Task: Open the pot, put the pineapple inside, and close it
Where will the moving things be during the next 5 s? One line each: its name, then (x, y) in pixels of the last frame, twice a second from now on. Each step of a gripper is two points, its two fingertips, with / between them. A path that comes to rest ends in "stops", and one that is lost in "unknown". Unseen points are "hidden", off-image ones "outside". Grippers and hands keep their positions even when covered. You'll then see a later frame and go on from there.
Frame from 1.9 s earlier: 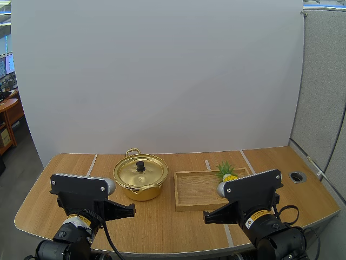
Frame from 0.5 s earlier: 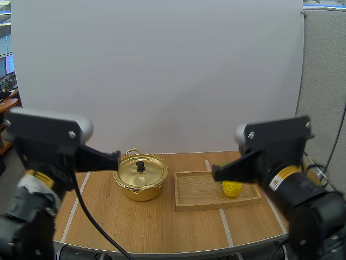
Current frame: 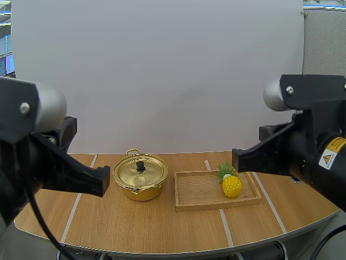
gold pot lid with black knob: (141, 171) (141, 171) (141, 171) (141, 171) (141, 171) (141, 171) (141, 171) (141, 171) (141, 171) (141, 171) (136, 155)
robot's left gripper: (73, 125)/(73, 125) (99, 123)/(99, 123) (121, 123)/(121, 123) (124, 134)/(127, 135) (114, 130)/(139, 138) (129, 142)/(150, 151) (131, 152)/(150, 160) (134, 156)/(152, 163) (135, 162)/(152, 168) (135, 163)/(151, 170) (137, 156)/(143, 159)
robot's right gripper: (263, 136)/(263, 136) (247, 155)/(247, 155) (234, 158)/(234, 158) (229, 160)/(234, 160) (219, 154)/(247, 149) (219, 152)/(247, 147) (219, 152)/(247, 147) (218, 149)/(247, 144) stops

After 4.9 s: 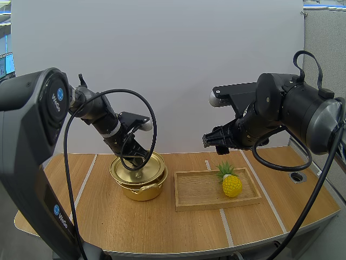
gold pot lid with black knob: (137, 167) (132, 104) (114, 1) hidden hidden hidden hidden hidden hidden hidden hidden
yellow toy pineapple: (230, 181) (230, 181) (230, 181) (230, 181) (230, 181) (230, 181) (231, 181) (231, 181) (231, 182) (228, 175) (220, 158)
robot's left gripper: (138, 162)/(144, 164) (131, 94)/(139, 98) outside outside stops
robot's right gripper: (218, 149)/(247, 144) (218, 149)/(247, 144) (218, 149)/(247, 144) (218, 149)/(247, 144) (228, 151)/(255, 149) (223, 171)/(248, 168) (222, 182)/(245, 179) (224, 189)/(246, 187) (222, 188)/(245, 186) (221, 194)/(243, 192) (222, 189)/(241, 187)

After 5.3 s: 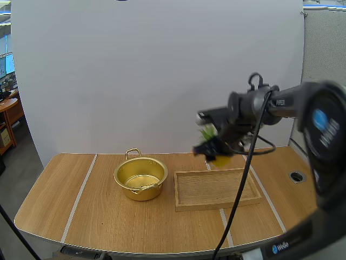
yellow toy pineapple: (216, 147) (175, 139) (149, 142) (143, 165) (142, 171) (143, 176) (143, 179) stops
robot's right gripper: (206, 159)/(226, 155) (155, 142)/(174, 132) (144, 152)/(162, 142) (141, 181)/(157, 171) (140, 186)/(156, 176) (139, 189)/(154, 179) (133, 171)/(152, 160) (137, 130)/(161, 118) (160, 117)/(188, 103) (192, 150)/(222, 133) (201, 180)/(228, 165)

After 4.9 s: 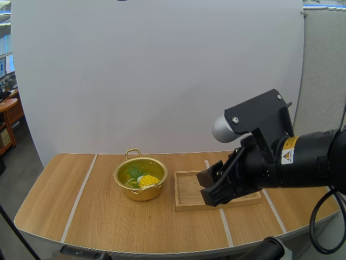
gold pot lid with black knob: hidden hidden hidden hidden (122, 4) (128, 61) (135, 127) (137, 160) (139, 165) (142, 168) (142, 168)
robot's left gripper: outside outside outside outside outside (126, 57)/(135, 60) (138, 124)/(145, 126) (137, 153)/(143, 156) (139, 162)/(144, 164) (141, 165)/(147, 168) (139, 167)/(145, 169)
robot's right gripper: (201, 179)/(231, 161) (213, 179)/(213, 179) (215, 190)/(215, 190) (216, 189)/(216, 189) stops

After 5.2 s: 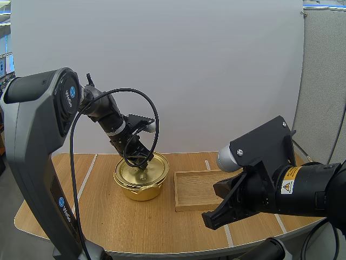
gold pot lid with black knob: (142, 168) (137, 158) (135, 160) (139, 169) stops
robot's left gripper: (139, 167)/(145, 170) (133, 156)/(139, 159) (137, 156)/(142, 159) (140, 166)/(145, 169) (140, 167)/(146, 170) (138, 168)/(153, 173) (129, 108)/(148, 119) (107, 59)/(133, 80) (98, 74)/(130, 96) (97, 126)/(122, 144) (111, 163)/(111, 163)
robot's right gripper: (218, 189)/(218, 189) (218, 189)/(218, 189) (218, 189)/(218, 189) (218, 189)/(218, 189) (218, 189)/(218, 189) (218, 189)/(218, 189) (220, 188)/(220, 188) (222, 188)/(222, 188) (223, 187)/(223, 187) (229, 184)/(229, 184) (230, 175)/(230, 175)

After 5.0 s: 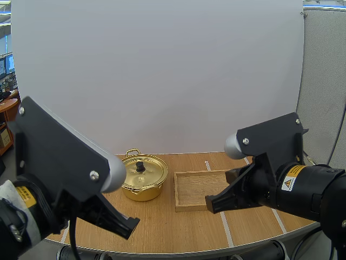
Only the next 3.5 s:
robot's left gripper: (111, 163)/(111, 163) (86, 117)/(86, 118) (89, 133)/(89, 133) (99, 167)/(99, 167) (106, 186)/(106, 186) (108, 190)/(108, 190) stops
robot's right gripper: (230, 175)/(230, 175) (234, 134)/(234, 134) (228, 156)/(228, 156) (230, 186)/(230, 186) (227, 196)/(227, 196) stops

